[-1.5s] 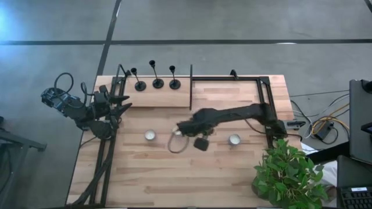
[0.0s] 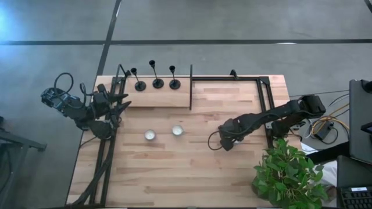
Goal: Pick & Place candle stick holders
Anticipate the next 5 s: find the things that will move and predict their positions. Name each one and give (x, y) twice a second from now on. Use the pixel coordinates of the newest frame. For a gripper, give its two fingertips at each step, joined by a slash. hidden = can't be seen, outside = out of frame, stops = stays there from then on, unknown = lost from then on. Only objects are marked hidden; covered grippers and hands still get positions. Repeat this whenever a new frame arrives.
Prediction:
white candle in glass holder: (234, 140) (234, 140) (234, 140) (234, 140) (234, 140) (234, 140) hidden (210, 142) (190, 143) (177, 145) (177, 145)
robot's right gripper: (228, 144)/(239, 136) (228, 143)/(238, 136) (228, 143)/(239, 136) (227, 142)/(238, 134) (229, 144)/(239, 136) (229, 145)/(237, 138) (224, 145)/(231, 138) (210, 148)/(214, 139) (190, 151)/(191, 141) (179, 152)/(181, 142) (179, 151)/(180, 141)

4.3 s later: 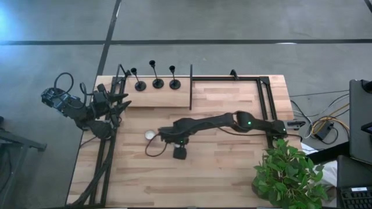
robot's right gripper: (181, 151)/(182, 141) (180, 151)/(182, 142) (178, 153)/(180, 140) (179, 145)/(181, 130) (203, 123)/(205, 114) (222, 107)/(223, 105) (229, 121)/(229, 121) (234, 120)/(234, 120) (236, 117)/(236, 117) (234, 119)/(234, 119) (233, 119)/(233, 119)

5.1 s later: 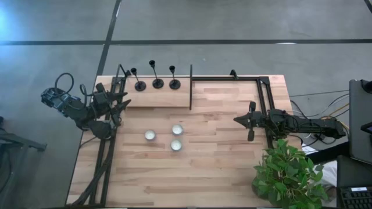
robot's left gripper: (129, 93)/(132, 100) (135, 104)/(137, 112) (141, 111)/(142, 119) (139, 115)/(140, 122) (138, 115)/(139, 121) (146, 116)/(147, 122) (148, 115)/(149, 124) (147, 123)/(148, 134) (150, 124)/(150, 136) (150, 127)/(150, 138) (150, 128)/(149, 140)

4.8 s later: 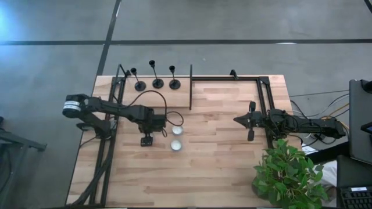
white candle in glass holder: (150, 135) (150, 135) (150, 135) (150, 135) (150, 136) (149, 136) (149, 136) (148, 136) (147, 135) (150, 129) (151, 108)
robot's left gripper: (151, 129)/(151, 140) (150, 128)/(149, 140) (152, 129)/(151, 140) (150, 128)/(150, 140) (149, 128)/(148, 141) (152, 129)/(151, 142) (152, 130)/(151, 143) (152, 130)/(152, 143) (152, 131)/(152, 141) (150, 126)/(153, 136) (152, 103)/(161, 108)

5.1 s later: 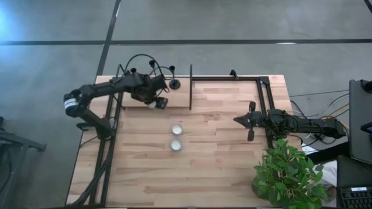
white candle in glass holder: (151, 103) (148, 103) (146, 103) (145, 102) (144, 102) (144, 102) (145, 101) (145, 99) (142, 100) stops
robot's left gripper: (149, 100)/(159, 104) (144, 100)/(154, 102) (140, 102)/(151, 104) (141, 99)/(151, 102) (143, 98)/(151, 104) (145, 97)/(149, 106) (147, 95)/(147, 105) (147, 93)/(146, 103) (145, 97)/(143, 107) (145, 96)/(144, 105) (145, 95)/(144, 104)

